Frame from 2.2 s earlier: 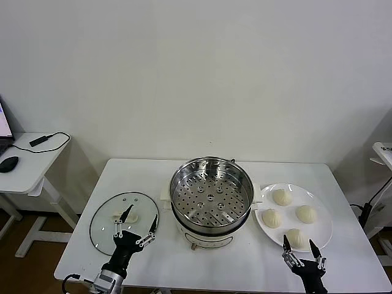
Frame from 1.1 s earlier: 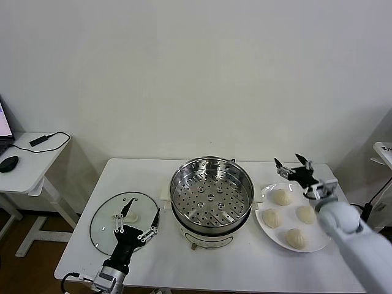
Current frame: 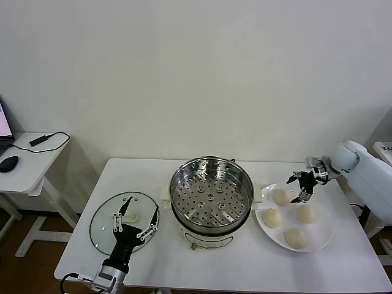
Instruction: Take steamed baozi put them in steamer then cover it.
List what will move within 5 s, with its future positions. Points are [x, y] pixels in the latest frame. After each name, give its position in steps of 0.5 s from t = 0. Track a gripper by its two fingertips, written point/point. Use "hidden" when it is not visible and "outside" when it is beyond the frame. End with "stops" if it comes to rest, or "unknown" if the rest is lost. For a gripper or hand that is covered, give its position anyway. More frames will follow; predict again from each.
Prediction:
white baozi: [282, 197] [281, 197] [281, 194] [267, 174] [242, 154] [220, 171] [214, 179] stops
robot's right gripper: [290, 183]/[293, 203] [284, 186]/[288, 204] [282, 185]/[286, 201] [268, 152]/[278, 168] [227, 151]/[244, 161] [211, 172]/[229, 177] [203, 176]/[223, 180] [215, 160]/[237, 169] [265, 163]/[279, 183] [275, 196]/[283, 216] [272, 206]/[278, 227]

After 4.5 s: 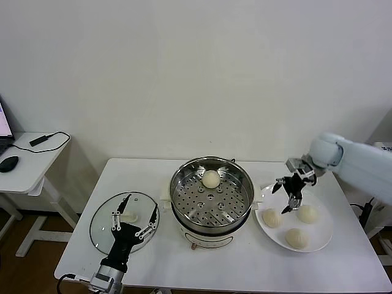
white baozi: [272, 218] [272, 217] [271, 217] [269, 193] [245, 172] [211, 183] [193, 194] [192, 196] stops
robot's right gripper: [275, 196]/[283, 216] [272, 206]/[278, 227] [273, 206]/[277, 223] [272, 175]/[280, 192] [233, 162]/[242, 179] [202, 178]/[210, 194] [190, 186]/[197, 203] [195, 177]/[205, 198] [255, 162]/[268, 183] [292, 197]/[304, 219] [296, 222]/[308, 245]

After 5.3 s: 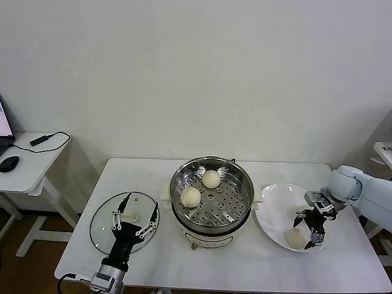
white baozi: [296, 238] [296, 238] [293, 228] [272, 190] [235, 183] [218, 204] [217, 209] [216, 213] stops
robot's right gripper: [296, 226]/[307, 248] [295, 227]/[304, 248] [293, 219]/[301, 237] [265, 169]/[280, 184] [222, 181]/[243, 187] [209, 207]/[229, 206] [206, 216]/[228, 213] [210, 196]/[235, 199] [264, 156]/[281, 177] [308, 179]/[317, 201] [312, 197]/[318, 218]

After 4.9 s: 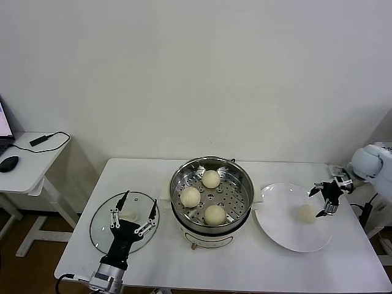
white baozi: [307, 214] [307, 214] [307, 214] [282, 196] [257, 178] [240, 180] [233, 191] [232, 195] stops
robot's left gripper: [127, 190]/[156, 198] [126, 190]/[155, 199] [126, 190]/[155, 199] [128, 188]/[157, 197] [130, 187]/[159, 196] [128, 185]/[157, 194] [125, 185]/[155, 194] [124, 185]/[154, 193] [124, 183]/[154, 191] [127, 177]/[156, 187] [125, 175]/[150, 188]
robot's right gripper: [313, 195]/[319, 216] [309, 202]/[315, 222] [309, 204]/[313, 221] [302, 183]/[307, 199] [259, 158]/[267, 174] [237, 173]/[246, 188] [233, 183]/[242, 197] [230, 183]/[241, 202] [217, 165]/[225, 188] [229, 89]/[213, 111] [304, 101]/[276, 106]

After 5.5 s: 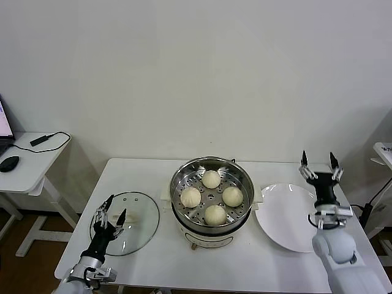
glass lid with white handle: [124, 224] [124, 224] [124, 224] [124, 223] [125, 219] [127, 204] [128, 190] [136, 179] [168, 182] [201, 186] [208, 187]
robot's left gripper: [113, 192]/[127, 206] [116, 206]/[124, 220] [121, 203]/[126, 216] [122, 197]/[127, 209] [125, 195]/[128, 204] [127, 199]/[128, 202] [111, 182]/[113, 184] [132, 152]/[134, 154] [189, 156]/[190, 159] [208, 158]/[208, 161] [213, 161]/[213, 163]
robot's right gripper: [334, 153]/[306, 151] [333, 176]/[306, 173] [330, 184]/[303, 181] [330, 186]/[303, 183] [330, 187]/[302, 184] [329, 186]/[301, 183] [328, 182]/[300, 180] [333, 181]/[305, 178] [337, 184]/[309, 180] stops

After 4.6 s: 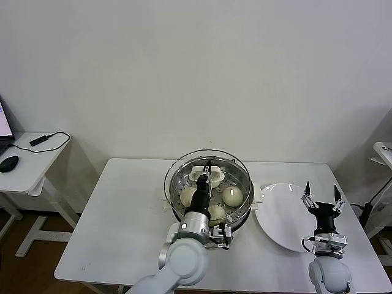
robot's left gripper: [209, 159]/[209, 161] [214, 161]/[214, 164] [218, 164]/[218, 166] [217, 165]/[216, 168] [217, 166]/[216, 168] [216, 161]/[215, 172] [215, 164]/[214, 181] [188, 154]/[196, 174] [141, 151]/[163, 164] [123, 161]/[148, 168] [119, 170]/[144, 177]
robot's right gripper: [337, 185]/[310, 181] [338, 186]/[310, 182] [337, 186]/[309, 182] [337, 186]/[310, 182] [338, 186]/[310, 181] [337, 186]/[310, 182] [334, 183]/[307, 179] [335, 184]/[308, 180] [327, 192]/[302, 188] [320, 196]/[295, 193] [316, 200]/[292, 196]

